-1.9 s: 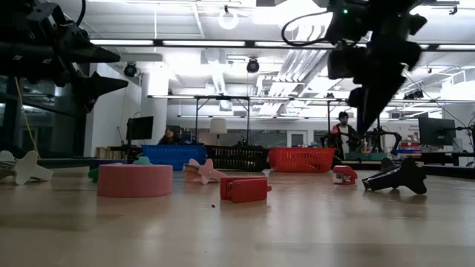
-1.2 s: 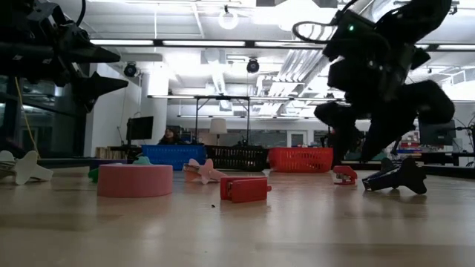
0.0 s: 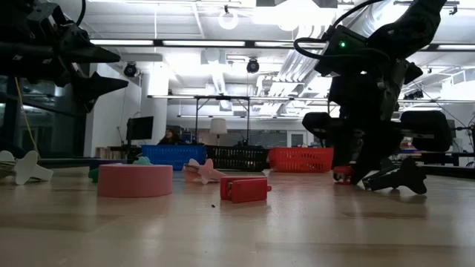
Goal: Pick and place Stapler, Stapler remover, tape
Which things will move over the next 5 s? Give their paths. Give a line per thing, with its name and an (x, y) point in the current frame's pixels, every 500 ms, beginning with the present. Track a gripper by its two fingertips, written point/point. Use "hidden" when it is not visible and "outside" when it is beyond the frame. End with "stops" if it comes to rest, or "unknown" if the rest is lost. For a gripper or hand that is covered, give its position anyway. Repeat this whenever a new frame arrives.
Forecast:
red staple remover: (344, 175) (326, 152) (279, 108) (253, 119) (246, 134) (242, 145) hidden hidden hidden hidden hidden
robot's right gripper: (349, 184)/(336, 181) (326, 159)/(318, 158) (273, 103)/(270, 104) (247, 121)/(249, 123) (234, 136)/(237, 139) (237, 141)/(243, 146) (234, 129)/(244, 137) (231, 107)/(238, 115) (216, 101)/(219, 107) (219, 118)/(218, 122) (221, 140)/(214, 139)

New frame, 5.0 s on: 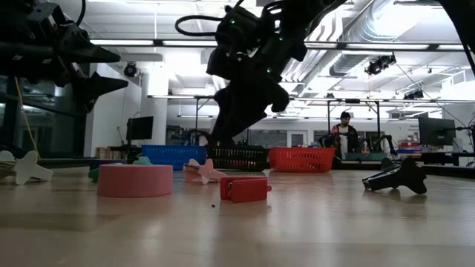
pink star-shaped staple remover: (205, 171) (205, 171) (205, 171) (205, 171) (204, 171) (214, 163) (231, 150) (243, 134) (239, 104) (237, 82) (239, 69)
robot's left gripper: (127, 84)/(119, 60) (127, 84)/(119, 60) (127, 84)/(119, 60) (127, 84)/(119, 60) (127, 84)/(119, 60) (127, 84)/(119, 60) (127, 83)/(119, 61) (128, 86)/(123, 63) (135, 68)/(130, 46) (176, 59)/(177, 43) (222, 52)/(227, 39)
robot's right gripper: (221, 140)/(214, 139) (228, 172)/(216, 162) (237, 183)/(224, 175) (233, 180)/(215, 172) (220, 182)/(204, 176) (219, 184)/(213, 182) (233, 174)/(231, 174) (258, 134)/(258, 135) (253, 109)/(253, 112) (243, 84)/(243, 88) (247, 64)/(246, 68)

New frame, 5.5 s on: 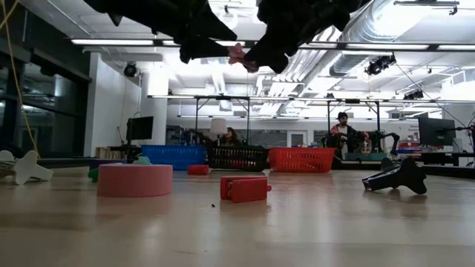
pink star-shaped staple remover: (241, 57) (238, 53) (235, 49) (235, 48) (229, 55) (200, 85) (179, 116) (173, 145) hidden hidden hidden
robot's left gripper: (233, 53)/(238, 39) (232, 53)/(238, 39) (232, 53)/(236, 44) (234, 49)/(235, 45) (231, 53)/(234, 49) (193, 85)/(198, 84) (178, 123)/(184, 122) (171, 146)/(178, 145) (166, 147)/(183, 144) (168, 140)/(186, 136) (203, 124)/(213, 117)
robot's right gripper: (246, 59)/(245, 63) (239, 50)/(238, 54) (239, 50)/(238, 54) (239, 50)/(238, 54) (245, 55)/(244, 67) (277, 75)/(281, 81) (292, 79)/(298, 82) (296, 82)/(302, 85) (297, 83)/(303, 86) (299, 84)/(304, 87) (303, 86)/(307, 89)

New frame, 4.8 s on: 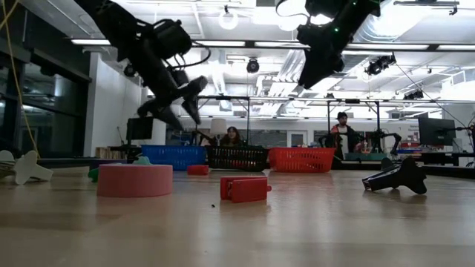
small red stapler: (197, 170) (197, 170) (197, 170) (197, 170) (197, 170) (202, 167) (207, 164) (225, 145) (238, 122) (230, 122) (227, 124)
robot's left gripper: (188, 128)/(203, 123) (211, 121)/(213, 119) (211, 128)/(209, 129) (209, 154)/(202, 156) (204, 171)/(195, 175) (201, 174)/(195, 176) (200, 174)/(199, 175) (230, 146)/(231, 145) (237, 121)/(241, 121) (228, 125)/(232, 125) (225, 128)/(229, 127)
robot's right gripper: (300, 85)/(305, 88) (309, 90)/(312, 92) (312, 92)/(315, 94) (312, 91)/(314, 93) (312, 90)/(314, 93) (311, 90)/(314, 93) (311, 90)/(314, 93) (311, 91)/(314, 94) (311, 90)/(314, 93) (305, 87)/(308, 90) (305, 93)/(309, 95)

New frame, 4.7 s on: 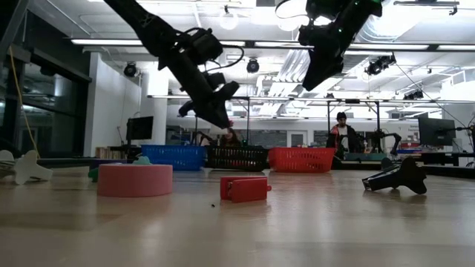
small red stapler: (226, 124) (227, 124) (226, 139) (225, 143) (225, 144) (225, 145) hidden hidden hidden hidden hidden
robot's left gripper: (225, 127)/(229, 126) (226, 128)/(230, 127) (225, 139)/(229, 138) (222, 141)/(226, 140) (221, 144)/(226, 142) (221, 144)/(226, 142) (219, 145)/(228, 141) (220, 141)/(230, 137) (205, 129)/(212, 125) (177, 132)/(182, 130) (163, 135)/(169, 132)

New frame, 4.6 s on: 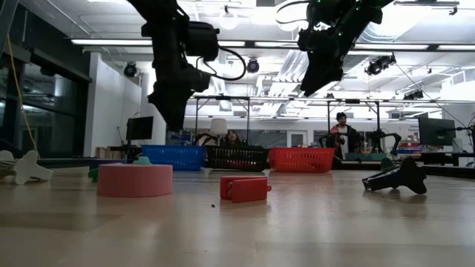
teal staple remover: (142, 165) (142, 165) (142, 165) (142, 165) (144, 163) (151, 159) (184, 131) (186, 131) hidden hidden hidden
robot's left gripper: (175, 132)/(179, 130) (156, 138)/(161, 136) (150, 158)/(152, 160) (144, 173)/(143, 176) (142, 175)/(141, 178) (136, 168)/(136, 169) (189, 131)/(191, 131) (185, 133)/(190, 133) (181, 153)/(187, 154) (178, 154)/(184, 154) (173, 153)/(184, 154)
robot's right gripper: (302, 90)/(306, 95) (302, 90)/(306, 95) (303, 90)/(307, 95) (310, 76)/(308, 83) (320, 55)/(317, 63) (329, 61)/(326, 68) (338, 67)/(334, 73) (341, 60)/(338, 65) stops

